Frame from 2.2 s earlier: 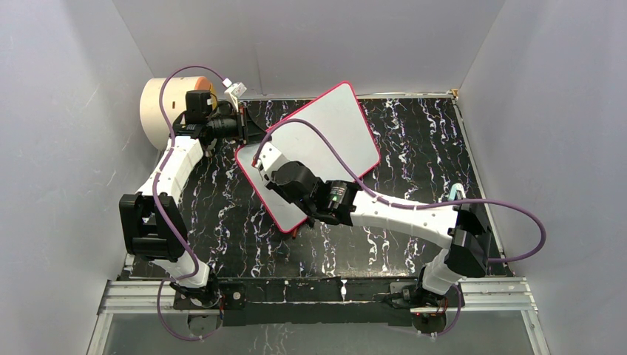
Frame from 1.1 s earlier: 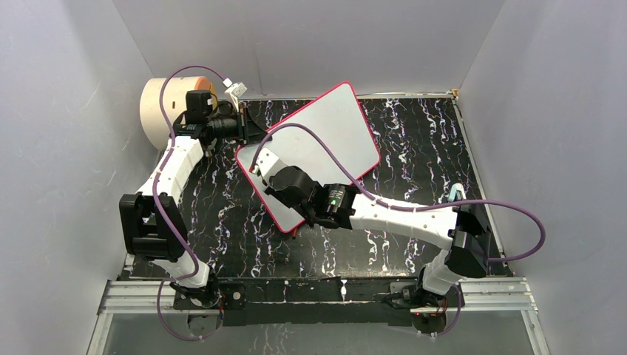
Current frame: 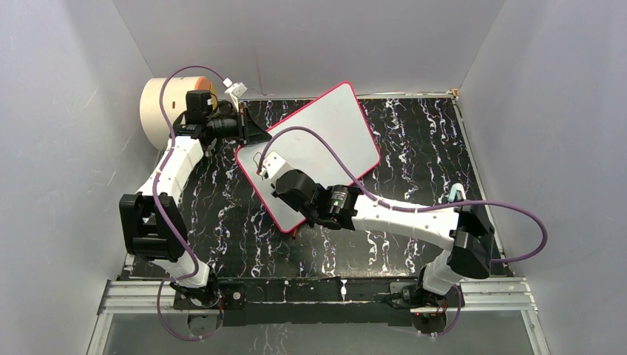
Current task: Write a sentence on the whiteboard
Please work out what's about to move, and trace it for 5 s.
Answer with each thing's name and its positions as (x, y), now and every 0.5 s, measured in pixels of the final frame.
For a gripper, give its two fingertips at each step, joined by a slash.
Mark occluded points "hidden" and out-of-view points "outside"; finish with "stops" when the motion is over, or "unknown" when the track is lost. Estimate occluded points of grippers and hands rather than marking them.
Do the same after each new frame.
white marker pen: hidden (278, 171) (278, 168) (277, 167) (278, 166) (280, 166) (280, 168) (282, 170) (284, 173) (288, 168) (292, 161)
robot's right gripper: (290, 187)/(292, 185) (292, 179)/(294, 177) (290, 174)/(292, 172) (290, 173)/(292, 171) (290, 173)/(292, 170) (290, 174)/(292, 172) (293, 176)/(295, 174) (295, 179)/(297, 177) (298, 184)/(300, 182) (298, 176)/(300, 174) (300, 166)/(302, 164)

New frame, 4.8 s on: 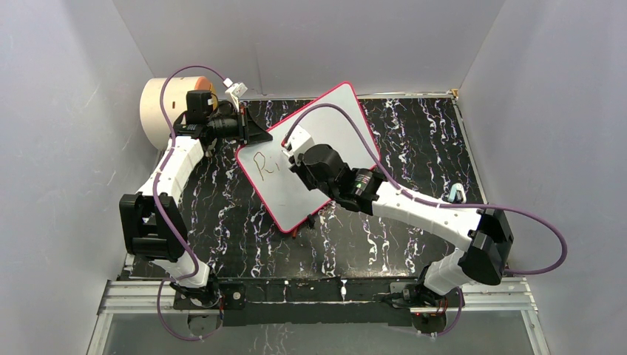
robot's right gripper: (300, 168)/(302, 166) (299, 167)/(301, 165) (300, 168)/(302, 166) (299, 168)/(301, 166) (297, 171)/(299, 169) (299, 175)/(302, 173) (304, 174)/(306, 172) (306, 180)/(308, 178) (304, 181)/(305, 179) (309, 168)/(311, 166) (307, 170)/(309, 169)

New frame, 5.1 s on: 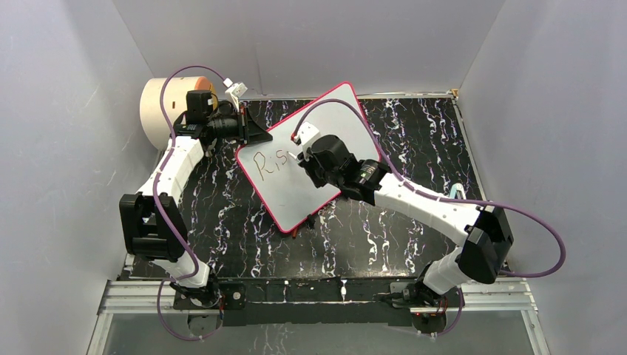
white marker pen: (299, 161) (300, 159) (302, 157) (301, 155) (299, 154) (299, 158) (301, 162) (303, 162) (305, 159) (309, 155) (313, 154)
robot's left gripper: (272, 138)/(273, 138) (272, 138)/(273, 138) (272, 138)/(273, 138) (272, 138)/(273, 138) (272, 138)/(273, 138) (272, 138)/(273, 138) (272, 138)/(273, 138) (272, 138)/(273, 138) (272, 138)/(273, 138) (266, 133)/(273, 135) (240, 116)/(257, 116)
robot's right gripper: (308, 170)/(310, 168) (308, 170)/(310, 169) (313, 167)/(315, 165) (312, 167)/(314, 165) (308, 165)/(310, 163) (309, 171)/(311, 169) (313, 176)/(315, 174) (316, 173)/(318, 171) (316, 172)/(318, 170) (320, 168)/(322, 166) (321, 165)/(323, 163)

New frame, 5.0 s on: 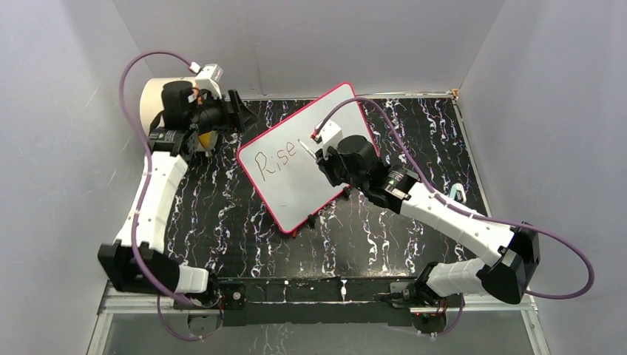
white marker pen: (312, 154) (313, 153) (313, 158) (312, 161) (311, 164) (312, 164) (312, 163) (313, 163) (313, 163) (322, 163) (327, 164)
robot's left gripper: (243, 116)/(260, 117) (252, 134)/(266, 129) (288, 147)/(300, 141) (302, 146)/(306, 143) (305, 151)/(306, 150) (301, 150)/(301, 148) (301, 150)/(301, 148) (304, 151)/(304, 149) (305, 152)/(304, 149) (288, 145)/(299, 137) (262, 122)/(285, 123)
robot's right gripper: (321, 165)/(323, 163) (318, 162)/(320, 160) (314, 164)/(316, 163) (312, 166)/(314, 164) (313, 172)/(317, 169) (311, 165)/(322, 159) (307, 166)/(316, 161) (309, 162)/(313, 160) (311, 161)/(313, 160) (323, 163)/(325, 162) (329, 163)/(330, 162)

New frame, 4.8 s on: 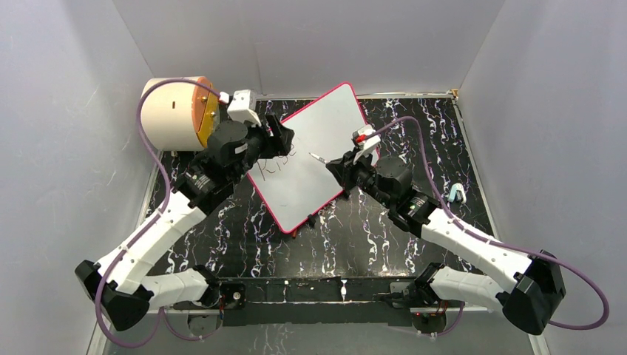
white marker pen: (327, 164) (327, 164) (327, 163) (328, 162) (329, 161) (330, 159) (328, 158) (323, 158) (321, 156) (321, 155) (327, 147)
robot's left gripper: (271, 130)/(292, 129) (261, 118)/(281, 120) (280, 117)/(290, 118) (295, 125)/(296, 125) stops
robot's right gripper: (328, 162)/(330, 161) (328, 163)/(330, 162) (329, 157)/(330, 156) (327, 160)/(329, 159) (330, 159)/(331, 157) (329, 158)/(331, 157) (329, 158)/(331, 157) (322, 155)/(323, 154) (319, 153)/(321, 152) (320, 155)/(321, 153) (327, 145)/(328, 144)

